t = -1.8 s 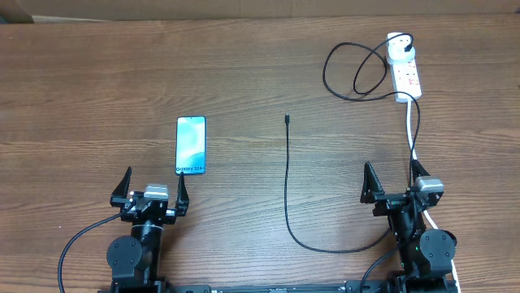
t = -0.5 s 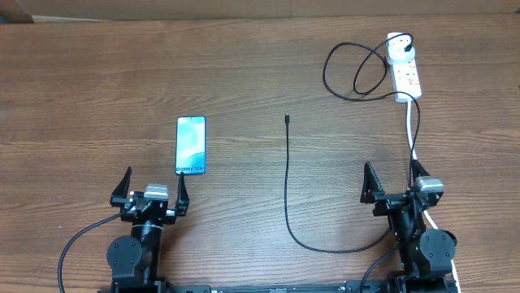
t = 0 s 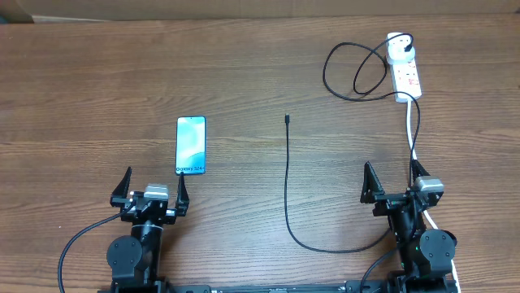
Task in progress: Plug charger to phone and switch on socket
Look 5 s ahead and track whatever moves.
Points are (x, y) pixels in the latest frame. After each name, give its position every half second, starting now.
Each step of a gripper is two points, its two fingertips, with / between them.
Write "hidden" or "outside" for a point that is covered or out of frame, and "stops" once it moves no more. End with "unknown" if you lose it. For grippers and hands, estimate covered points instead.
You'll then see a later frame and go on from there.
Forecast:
robot's left gripper: (132, 169)/(177, 173) (132, 169)/(177, 173) (132, 169)/(177, 173) (132, 169)/(178, 173) (132, 169)/(178, 173) (126, 167)/(174, 170) (133, 161)/(180, 166) (141, 139)/(186, 147) (140, 112)/(184, 115) (156, 112)/(195, 107) (175, 127)/(213, 120)

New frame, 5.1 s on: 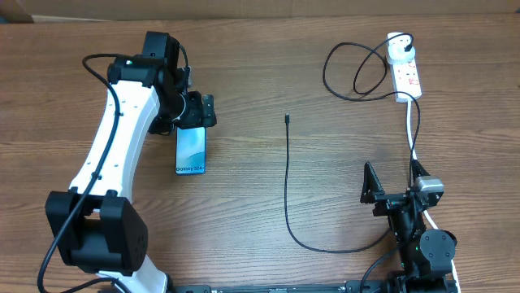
blue-screen Galaxy smartphone: (191, 145) (191, 145) (191, 145) (191, 145) (191, 145) (191, 145) (193, 146) (192, 150) (192, 142) (200, 142) (217, 141)
robot's left gripper: (174, 128)/(211, 121) (170, 133)/(208, 129) (173, 139)/(209, 138) (172, 135)/(208, 136) (174, 141)/(208, 142) (176, 141)/(208, 141) (181, 142)/(205, 142) (181, 145)/(204, 145) (178, 137)/(202, 136) (188, 139)/(211, 135) (208, 140)/(228, 130)

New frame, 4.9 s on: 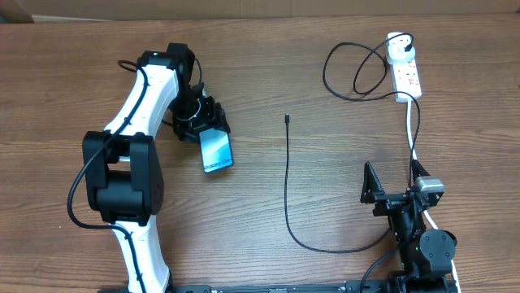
blue-screen Galaxy smartphone: (214, 142) (231, 134) (245, 128) (254, 115) (254, 104) (247, 109) (241, 115) (225, 120) (217, 125) (213, 128) (217, 130)
robot's left gripper: (203, 140)/(225, 131) (222, 136)/(239, 122) (239, 137)/(250, 114) (250, 127)/(255, 99) (253, 118)/(255, 89) (242, 122)/(245, 94) (237, 127)/(242, 100) (218, 131)/(224, 106) (211, 137)/(218, 112) (204, 141)/(213, 118) (213, 141)/(223, 118)
robot's right gripper: (369, 165)/(412, 161) (369, 165)/(412, 161) (369, 165)/(412, 161) (369, 165)/(412, 161) (369, 165)/(412, 161) (358, 169)/(396, 165) (353, 136)/(391, 136) (330, 124)/(360, 125) (305, 124)/(330, 126) (258, 127)/(281, 131) (251, 127)/(274, 135)

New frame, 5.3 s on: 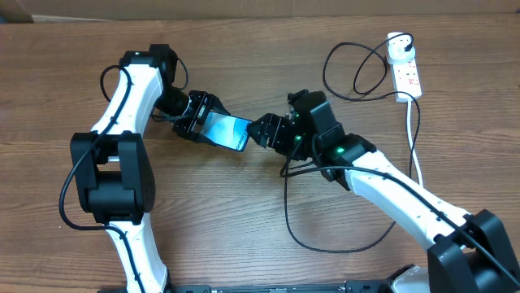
blue-screen Galaxy smartphone: (223, 130) (227, 132) (233, 134) (238, 136) (240, 136) (244, 147) (257, 133) (272, 102) (284, 77) (275, 70) (270, 72)
robot's left gripper: (217, 141)/(226, 119) (222, 143)/(233, 121) (229, 145)/(241, 123) (232, 147)/(243, 125) (232, 146)/(244, 125) (239, 133)/(239, 133) (233, 119)/(233, 119) (238, 105)/(247, 86) (248, 93)/(252, 75) (260, 92)/(263, 75) (264, 90)/(267, 74)
robot's right gripper: (249, 130)/(270, 139) (241, 131)/(261, 137) (240, 135)/(255, 139) (241, 137)/(251, 139) (244, 137)/(249, 138) (245, 142)/(246, 142) (261, 126)/(261, 126) (284, 94)/(284, 94) (296, 74)/(296, 74) (286, 69)/(286, 69) (277, 72)/(277, 72)

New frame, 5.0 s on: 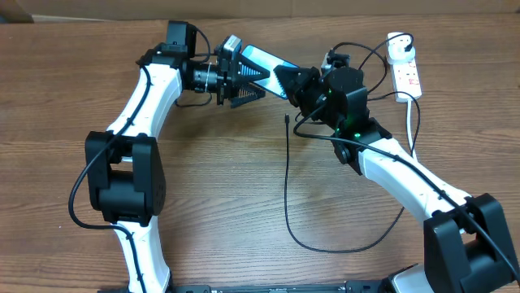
blue-screen Galaxy smartphone: (270, 72) (270, 66) (262, 67) (254, 68) (254, 66) (259, 61) (263, 55) stops
robot's left gripper: (264, 90)/(267, 74) (266, 76)/(268, 67) (262, 61)/(264, 50) (261, 53)/(262, 42) (260, 53)/(261, 39) (261, 52)/(262, 38) (268, 52)/(269, 39) (271, 52)/(272, 40) (272, 51)/(274, 40) (273, 49)/(275, 40) (272, 46)/(274, 39)
robot's right gripper: (277, 72)/(277, 72) (278, 70)/(278, 70) (266, 76)/(266, 76) (254, 83)/(254, 83) (252, 80)/(252, 80) (259, 71)/(259, 71) (265, 66)/(265, 66) (259, 66)/(259, 66) (259, 66)/(259, 66) (258, 66)/(258, 66) (255, 68)/(255, 68)

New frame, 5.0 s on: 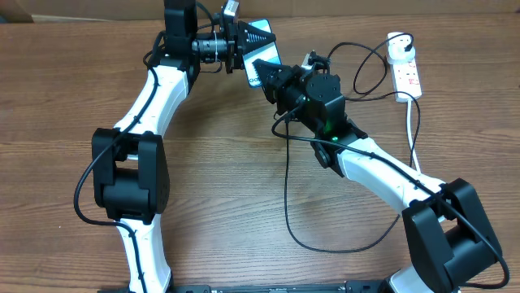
blue-screen Galaxy smartphone: (260, 52) (258, 51) (261, 50) (243, 46) (220, 51) (222, 64) (217, 69) (210, 73) stops
robot's left gripper: (272, 46)/(274, 39) (273, 42)/(273, 42) (275, 41)/(275, 41) (257, 34)/(257, 34) (228, 47)/(228, 47) (235, 58)/(235, 58) (224, 51)/(224, 51) (217, 67)/(217, 66) (222, 66)/(222, 66) stops
robot's right gripper: (255, 68)/(255, 68) (252, 68)/(252, 68) (238, 76)/(240, 84) (240, 87)/(249, 98) (268, 126)/(286, 134) (297, 117)/(319, 120) (295, 120)/(311, 120) (288, 122)/(303, 120) (280, 129)/(293, 127) stops

